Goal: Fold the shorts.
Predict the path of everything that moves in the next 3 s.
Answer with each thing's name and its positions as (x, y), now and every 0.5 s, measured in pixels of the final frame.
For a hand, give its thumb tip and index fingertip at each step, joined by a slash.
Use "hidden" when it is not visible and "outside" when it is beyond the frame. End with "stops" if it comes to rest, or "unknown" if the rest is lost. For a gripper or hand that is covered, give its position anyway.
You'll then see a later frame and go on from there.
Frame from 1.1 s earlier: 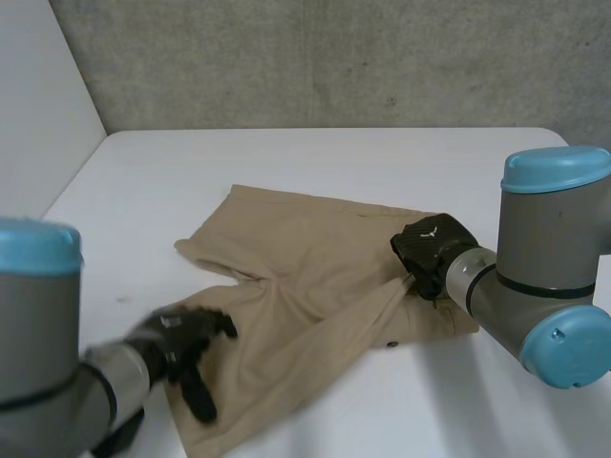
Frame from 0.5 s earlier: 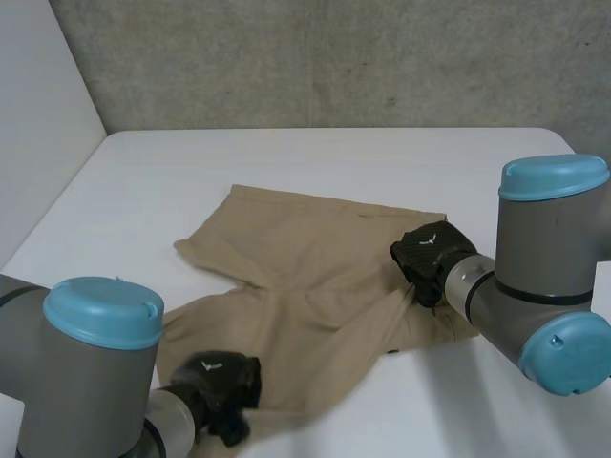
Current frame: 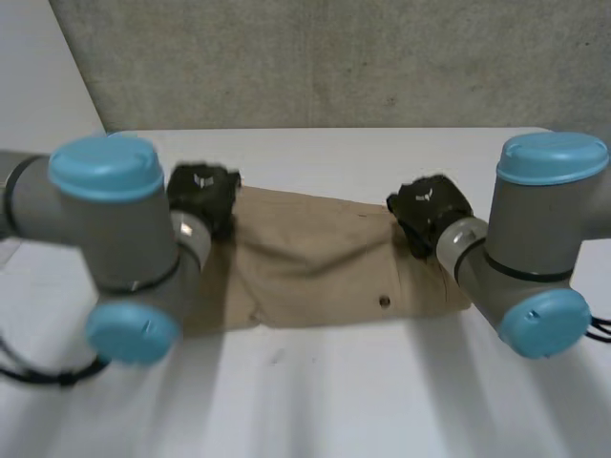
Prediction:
khaki shorts: (319, 260) (332, 236) (332, 236) (336, 235) (336, 233) (314, 231) (309, 249)
left black-gloved robot hand: (228, 232)/(235, 202) (261, 190)/(269, 158) (226, 185)/(234, 96) (224, 242)/(228, 154) (220, 286)/(220, 198) (210, 280)/(206, 193) (249, 227)/(256, 139)
right black-gloved robot hand: (413, 245)/(397, 218) (406, 201)/(396, 174) (455, 182)/(451, 97) (467, 221)/(461, 170) (447, 257)/(435, 231) (307, 280)/(264, 241) (332, 235)/(309, 164)

